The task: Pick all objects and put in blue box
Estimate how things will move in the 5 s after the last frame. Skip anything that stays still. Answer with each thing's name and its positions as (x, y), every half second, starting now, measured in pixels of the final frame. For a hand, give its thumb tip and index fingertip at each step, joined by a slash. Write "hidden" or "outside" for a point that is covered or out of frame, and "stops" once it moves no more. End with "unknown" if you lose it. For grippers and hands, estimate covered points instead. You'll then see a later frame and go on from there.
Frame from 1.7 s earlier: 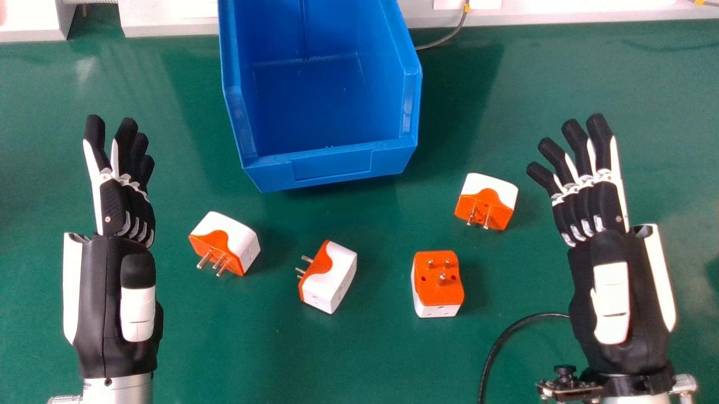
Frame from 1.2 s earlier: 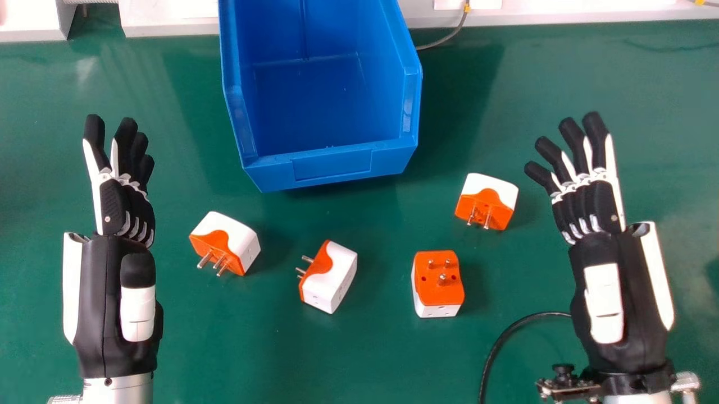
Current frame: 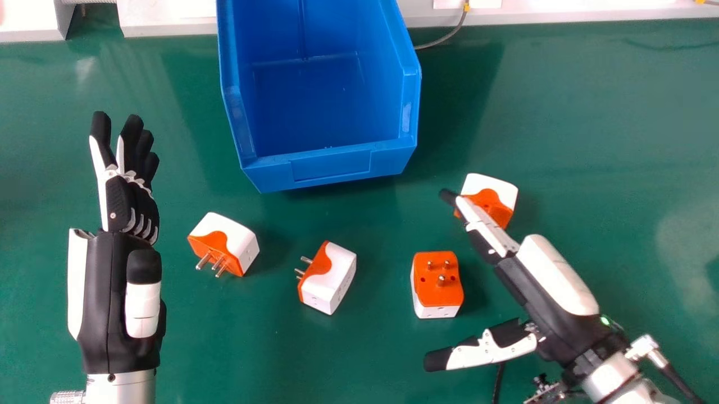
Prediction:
orange and white plug adapter: (437, 284) (437, 284) (437, 284) (435, 282) (430, 280) (427, 279) (427, 279) (431, 274) (433, 274) (436, 275) (451, 271)
orange and white plug adapter: (486, 202) (487, 201) (487, 199) (485, 198) (478, 196) (473, 195) (475, 196) (483, 197) (481, 197) (481, 196) (491, 196)
left robot hand: (144, 255)/(101, 116) (143, 251)/(101, 113) (143, 248)/(101, 111) (140, 247)/(99, 110) (137, 247)/(96, 109) (135, 248)/(94, 108) (134, 250)/(94, 110) (128, 249)/(85, 111) (128, 245)/(84, 112) (130, 240)/(85, 112) (133, 238)/(86, 112)
right robot hand: (429, 361)/(444, 195) (427, 355)/(433, 195) (424, 349)/(421, 194) (422, 348)/(412, 195) (420, 349)/(395, 195) (418, 348)/(377, 195) (418, 344)/(365, 201) (422, 333)/(371, 211) (420, 329)/(383, 235) (422, 326)/(396, 256) (437, 318)/(414, 253)

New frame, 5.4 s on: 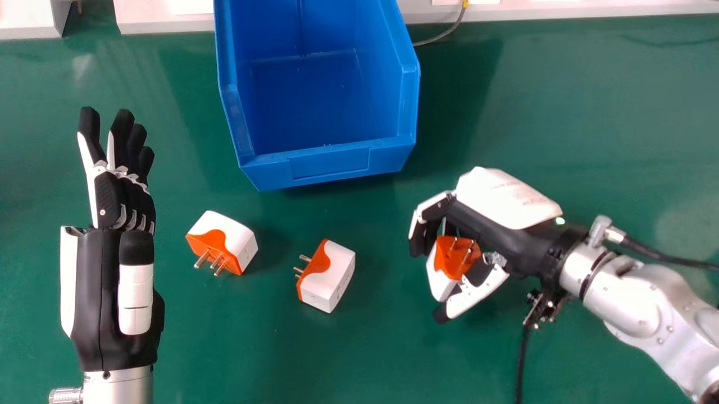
orange and white plug adapter: (455, 267) (418, 183) (380, 99) (348, 25) (336, 1) (320, 13) (317, 31) (322, 38) (325, 43) (327, 50) (322, 62)
left robot hand: (137, 236)/(89, 111) (147, 231)/(97, 111) (156, 227)/(105, 110) (164, 222)/(111, 109) (167, 216)/(112, 104) (170, 208)/(114, 98) (176, 203)/(118, 96) stops
right robot hand: (439, 316)/(417, 249) (397, 237)/(383, 160) (354, 157)/(349, 71) (317, 82)/(320, 0) (304, 42)/(311, 0) (290, 60)/(293, 0) (288, 81)/(286, 7) (295, 88)/(291, 17) (296, 94)/(286, 12) (291, 89)/(281, 0) (304, 65)/(329, 0)

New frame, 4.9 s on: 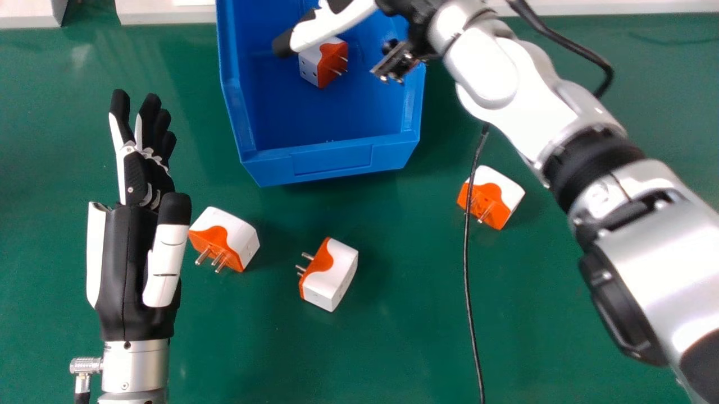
orange and white plug adapter: (324, 62) (316, 62) (321, 63) (317, 65) (320, 64) (322, 63) (317, 65) (315, 66) (307, 70) stops
orange and white plug adapter: (491, 198) (483, 196) (487, 197) (483, 196) (487, 196) (489, 196) (483, 198) (481, 198) (473, 198) (473, 198) (472, 203)
orange and white plug adapter: (328, 274) (321, 275) (325, 275) (323, 276) (325, 276) (327, 276) (322, 276) (321, 276) (315, 276) stops
left robot hand: (175, 198)/(120, 94) (171, 206)/(113, 98) (171, 215)/(110, 101) (180, 217)/(117, 104) (177, 209)/(115, 99) (179, 203)/(117, 97) (176, 199)/(114, 97) stops
right robot hand: (277, 47)/(298, 0) (410, 135)/(455, 0) (463, 197)/(498, 34) (493, 235)/(509, 78) (490, 237)/(499, 99) (488, 247)/(489, 122) (490, 256)/(473, 131) (492, 261)/(465, 137) (484, 261)/(461, 132) (483, 261)/(459, 136) (481, 260)/(457, 154)

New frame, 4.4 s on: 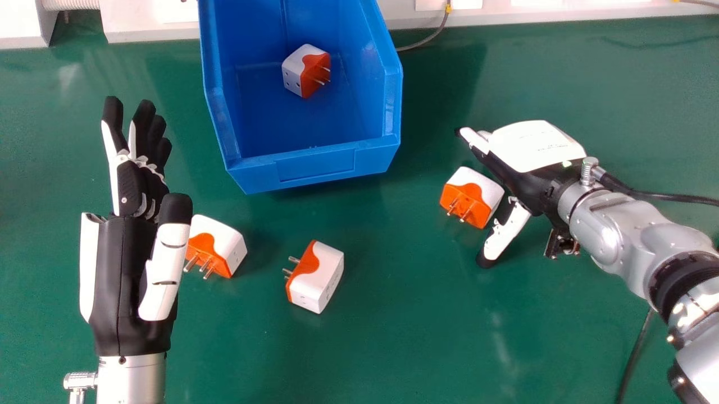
orange and white plug adapter: (307, 70) (304, 70) (301, 70) (299, 70) (312, 65) (320, 62) stops
orange and white plug adapter: (473, 198) (472, 202) (471, 207) (470, 212) (466, 166) (460, 120) (442, 66) (411, 0) hidden (315, 0) (302, 22)
left robot hand: (178, 199)/(112, 101) (180, 197)/(115, 100) (182, 195)/(118, 99) (184, 193)/(120, 98) (184, 194)/(117, 98) (183, 195)/(114, 99) (185, 193)/(114, 96) (192, 185)/(122, 88) stops
right robot hand: (483, 261)/(460, 132) (481, 260)/(457, 150) (479, 258)/(455, 168) (477, 257)/(453, 186) (463, 213)/(451, 134) (448, 172)/(444, 79) (422, 119)/(423, 32) (379, 42)/(388, 0) (329, 12)/(337, 0) (301, 35)/(303, 0) (301, 70)/(297, 0)

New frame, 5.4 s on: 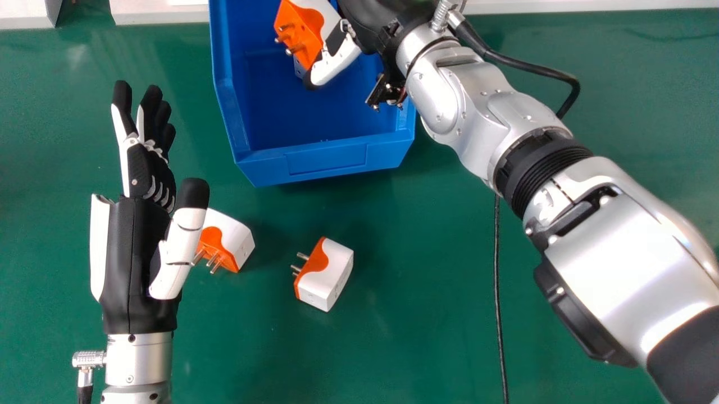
orange and white plug adapter: (308, 31) (305, 52) (303, 73) (298, 91) (293, 94) stops
left robot hand: (194, 183)/(122, 85) (192, 185)/(121, 87) (190, 186)/(119, 88) (177, 188)/(103, 91) (165, 198)/(83, 94) (173, 204)/(92, 95) (176, 202)/(98, 94) (178, 201)/(101, 93) (180, 196)/(103, 93) (179, 190)/(104, 92) (179, 186)/(105, 89)
right robot hand: (310, 82)/(306, 0) (306, 73)/(309, 0) (302, 64)/(312, 0) (334, 95)/(342, 2) (418, 251)/(392, 88) (412, 330)/(363, 173) (395, 350)/(326, 206) (386, 349)/(301, 219) (372, 344)/(277, 222) (355, 362)/(252, 250) (356, 366)/(246, 264)

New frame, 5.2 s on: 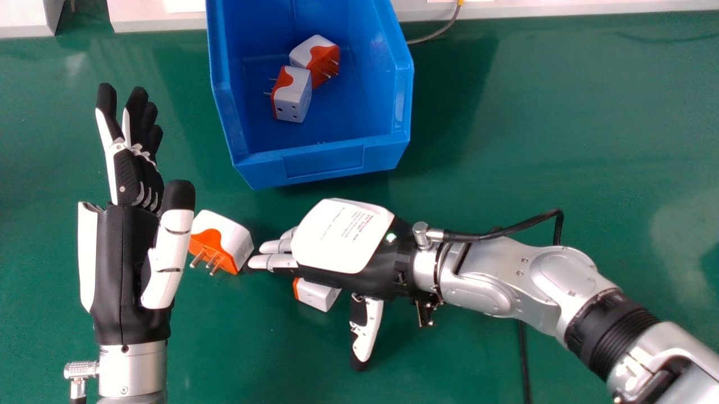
orange and white plug adapter: (315, 62) (315, 62) (315, 62) (306, 66) (303, 68) (297, 68) (298, 67) (315, 57) stops
orange and white plug adapter: (291, 93) (291, 93) (291, 93) (283, 97) (279, 100) (274, 100) (275, 98) (291, 90) stops
orange and white plug adapter: (321, 275) (321, 275) (320, 273) (313, 275) (310, 275) (305, 278) (307, 284) (308, 250) (297, 158) (302, 58) (303, 4)
right robot hand: (358, 365)/(245, 266) (363, 336)/(256, 233) (358, 323)/(256, 221) (350, 325)/(244, 222) (346, 322)/(247, 230) (341, 320)/(270, 257) (339, 315)/(284, 265) (332, 277)/(286, 229) (311, 192)/(272, 133) (307, 100)/(276, 40) (306, 48)/(277, 0)

